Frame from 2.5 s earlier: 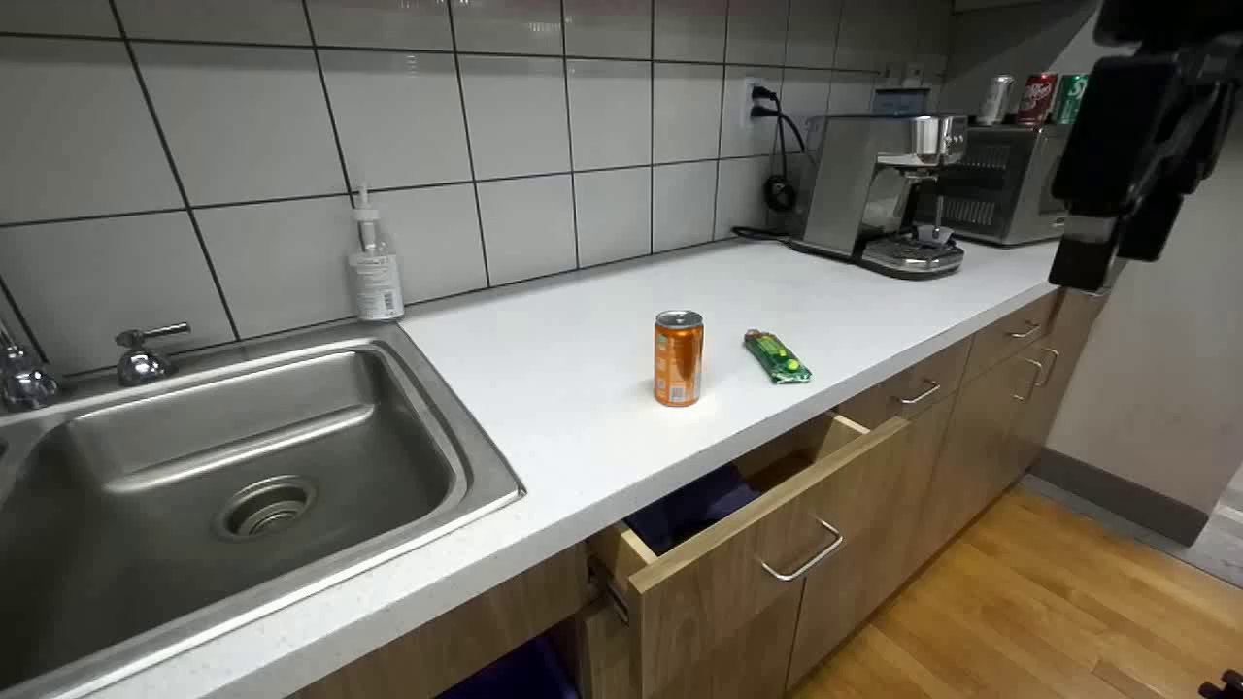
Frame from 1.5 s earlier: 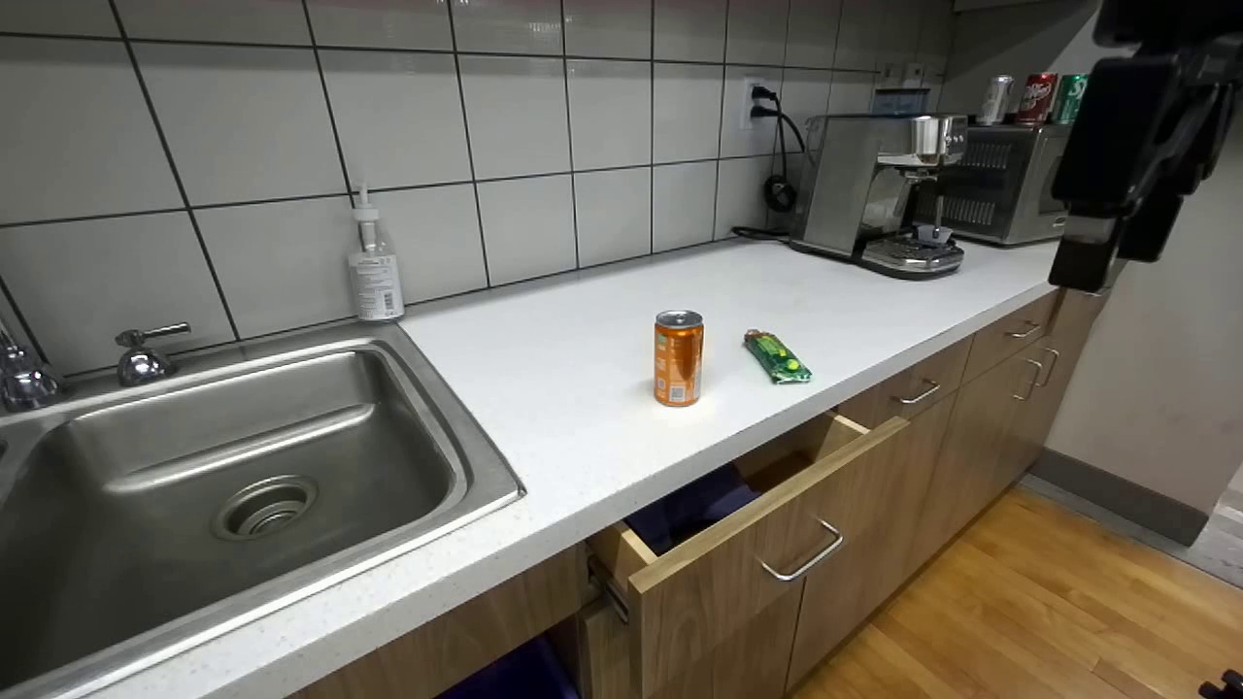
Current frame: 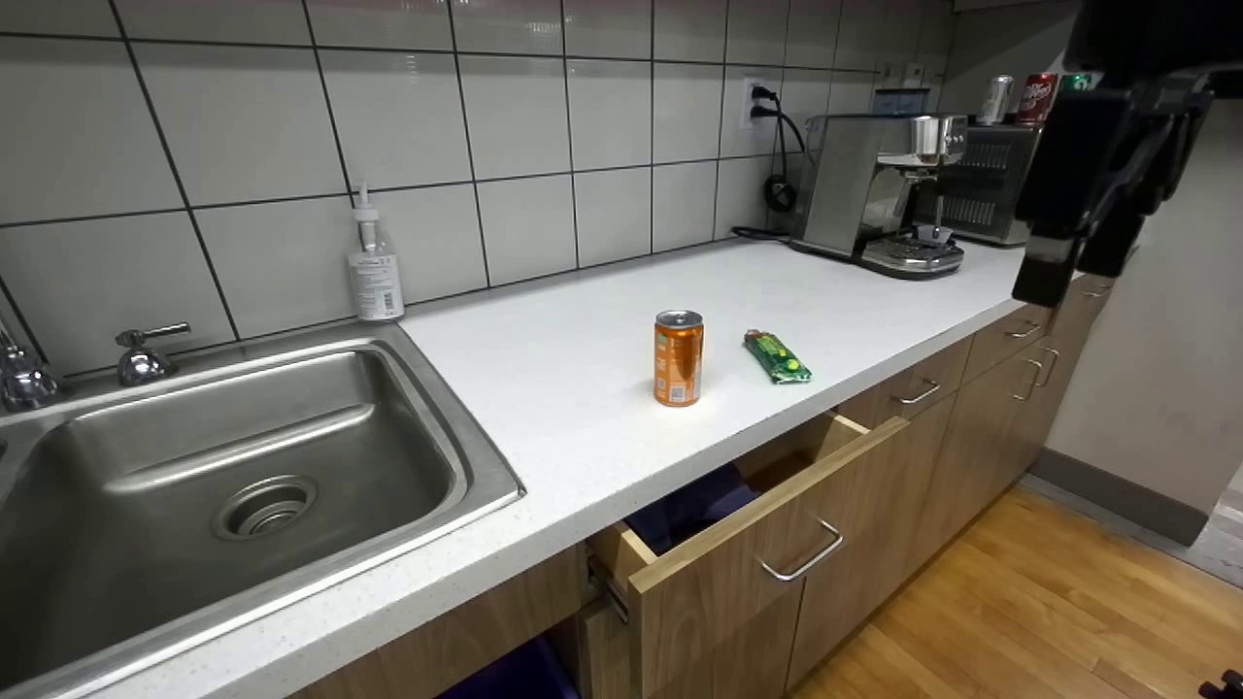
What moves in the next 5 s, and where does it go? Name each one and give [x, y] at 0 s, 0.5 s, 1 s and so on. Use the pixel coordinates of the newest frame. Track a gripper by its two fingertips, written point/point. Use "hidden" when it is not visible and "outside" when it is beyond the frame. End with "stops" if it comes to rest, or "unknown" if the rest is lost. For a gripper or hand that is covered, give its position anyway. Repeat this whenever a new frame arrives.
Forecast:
gripper: [1088, 271]/[1038, 300] [1007, 314]/[955, 346] [961, 335]/[916, 368] [900, 348]/[853, 374] [848, 362]/[801, 387] [842, 362]/[795, 387] [842, 362]/[795, 387] [841, 365]/[795, 391] [822, 410]/[774, 439] [807, 432]/[757, 460] [804, 436]/[753, 464]

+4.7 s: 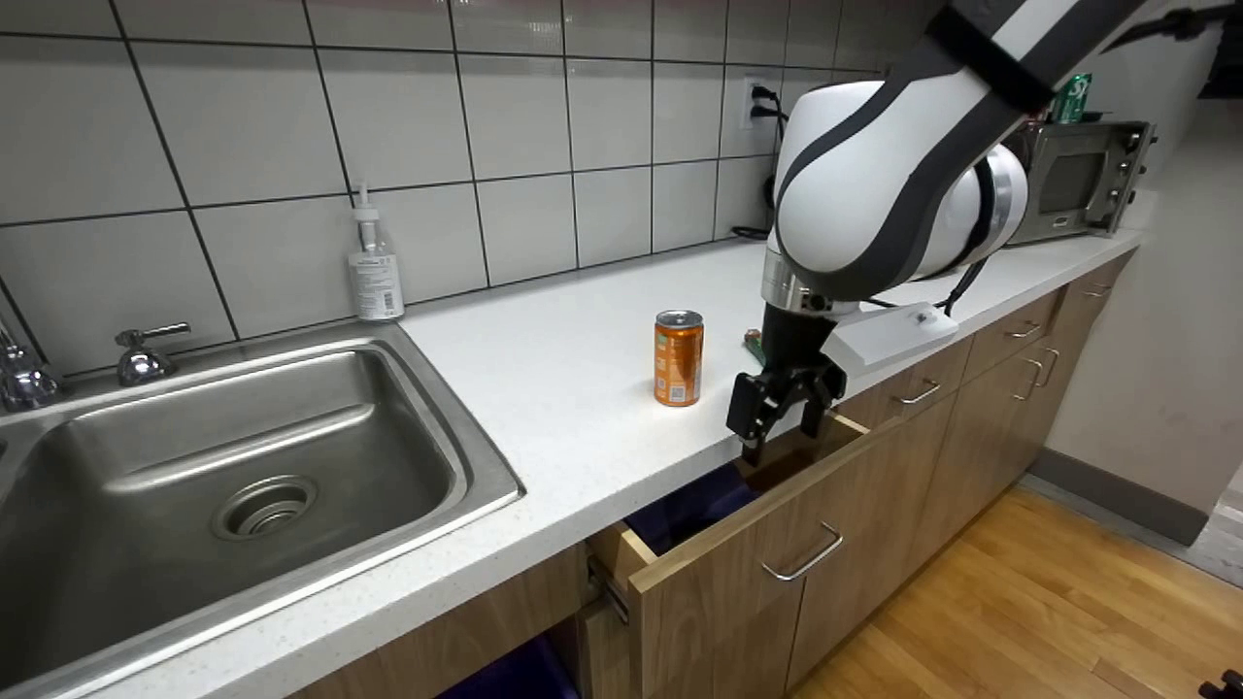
wooden drawer with metal handle: [746, 528] [746, 528] [746, 528] [746, 528] [746, 528] [746, 528] [747, 530] [752, 535] [761, 542] [778, 552] [798, 564]
dark blue cloth: [680, 503] [680, 503] [680, 503] [680, 503] [680, 503] [680, 503] [682, 505] [688, 509] [697, 517] [716, 533] [742, 553]
gripper: [806, 434]/[755, 462] [804, 438]/[753, 467] [804, 448]/[754, 477] [803, 459]/[753, 490] [801, 466]/[750, 497] [801, 470]/[750, 501] [805, 473]/[754, 504] [810, 477]/[760, 509] [825, 487]/[774, 520] [848, 503]/[797, 540] [876, 533]/[823, 575]

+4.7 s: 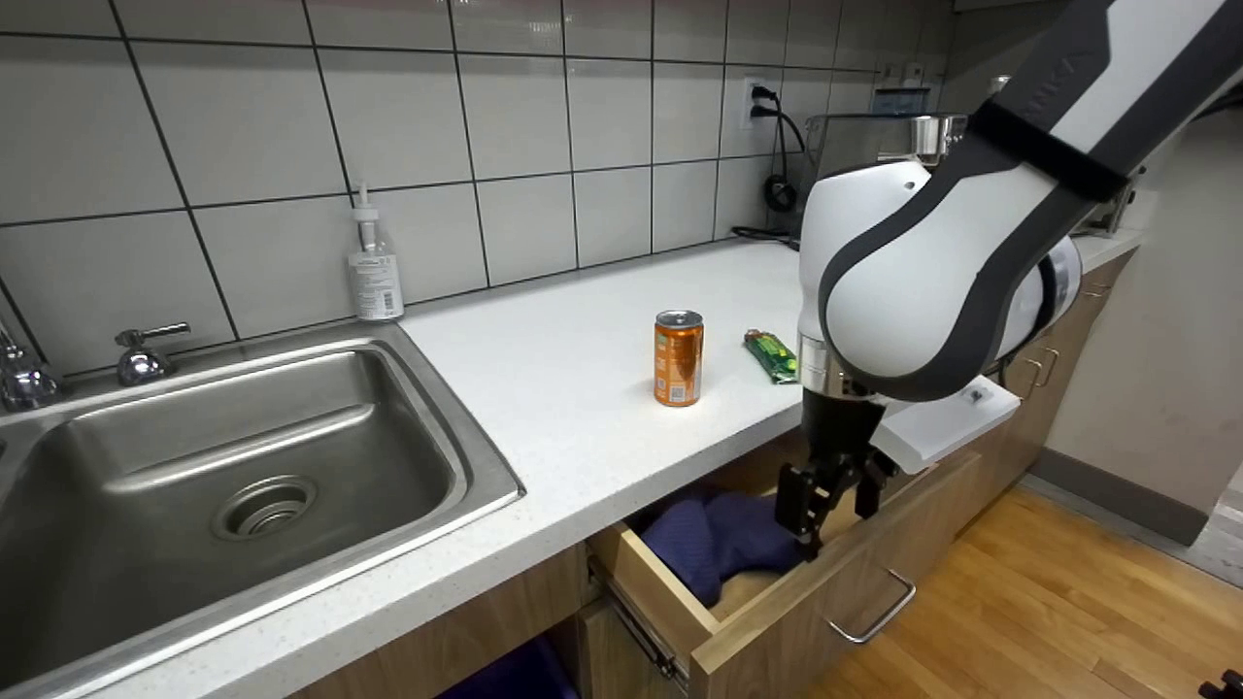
wooden drawer with metal handle: [787, 557] [806, 568] stops
dark blue cloth: [726, 542] [751, 560] stops
gripper: [861, 517]/[809, 556] [887, 541]/[832, 584] [896, 542]/[838, 584] [882, 504]/[823, 541] [855, 437]/[794, 466] [823, 373]/[761, 395] [822, 372]/[761, 393] [822, 372]/[761, 393] [818, 366]/[756, 386] [791, 331]/[729, 348] [763, 312]/[702, 327]

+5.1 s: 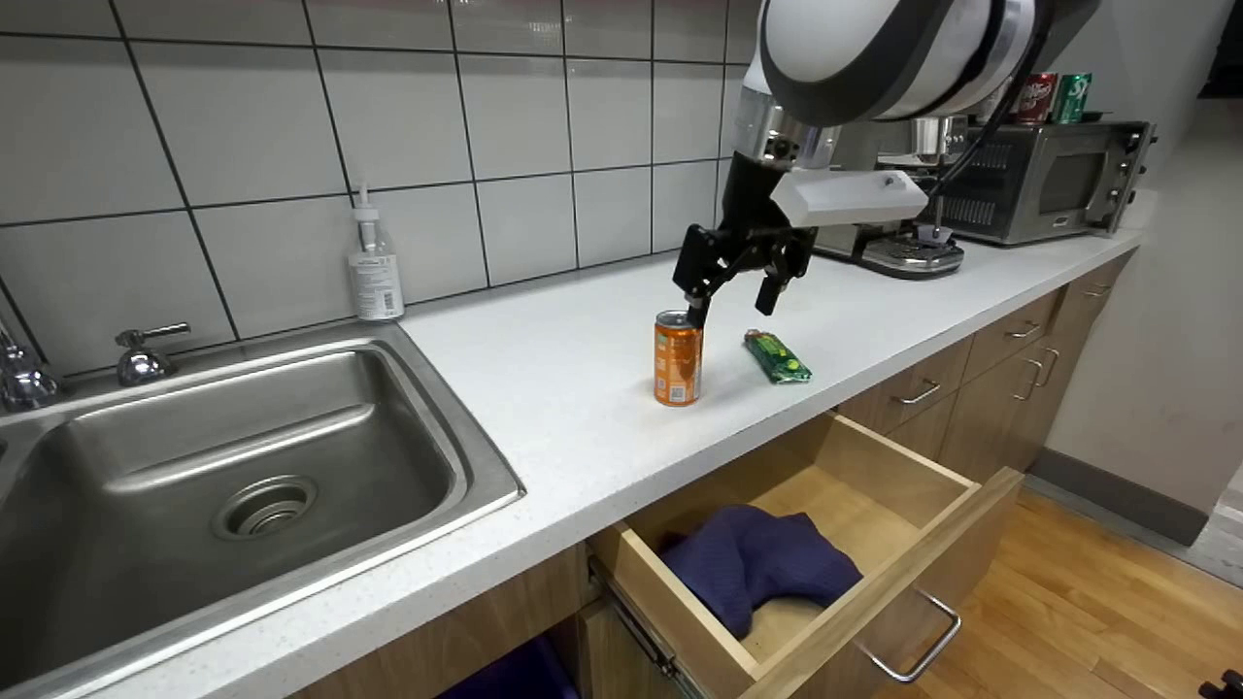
orange soda can: [678, 359] [678, 359] [678, 359] [678, 359] [678, 359] [679, 357] [690, 340] [713, 328] [750, 342] [798, 373] [835, 394]
gripper: [759, 310]/[699, 325] [735, 305]/[676, 319] [716, 312]/[657, 327] [709, 329]/[652, 345] [701, 339]/[657, 352] [698, 341]/[661, 353] [706, 316]/[669, 327] [730, 310]/[694, 323] [768, 321]/[732, 335] [815, 354]/[779, 370] [853, 372]/[819, 391]

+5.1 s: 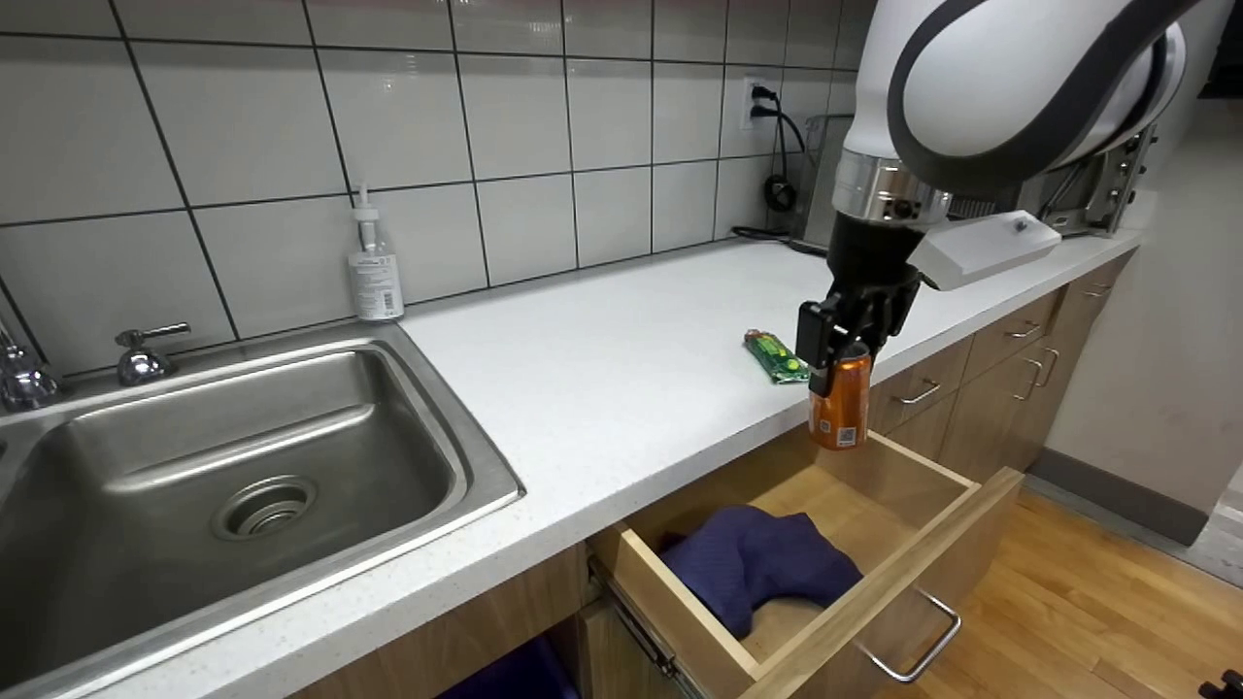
orange soda can: [839, 396] [839, 413] [838, 433] [839, 455] [842, 473] [847, 483] [850, 490] [852, 500] stops
gripper: [855, 373]/[821, 392] [855, 390]/[821, 409] [853, 412]/[819, 430] [855, 436]/[821, 455] [858, 454]/[824, 473] [865, 460]/[831, 479] [865, 467]/[831, 486] [871, 460]/[826, 485] [863, 429]/[811, 455] [853, 393]/[799, 418] [878, 386]/[822, 408]

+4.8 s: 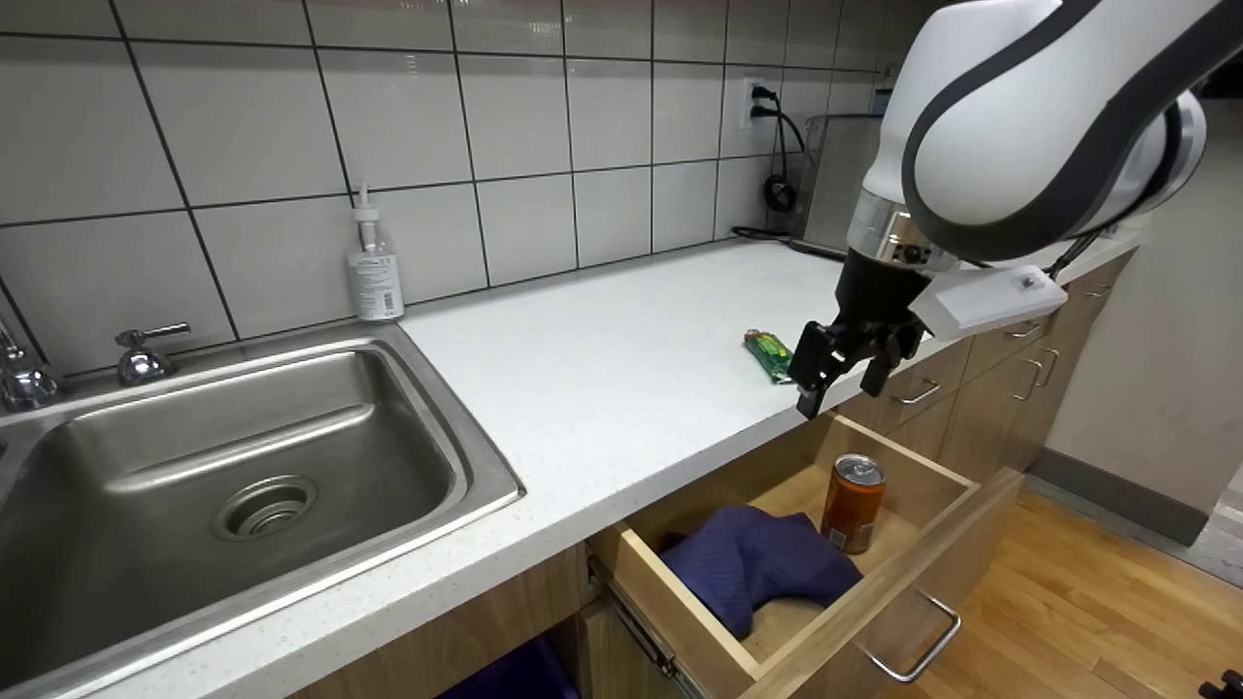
gripper: [865, 391]/[809, 414] [901, 382]/[844, 404] [914, 384]/[856, 406] [914, 384]/[857, 407] [915, 384]/[857, 407] [915, 388]/[858, 412] [949, 435]/[890, 466] [991, 477]/[934, 517] [1027, 523]/[972, 573] [1037, 547]/[983, 600] [993, 551]/[941, 603]

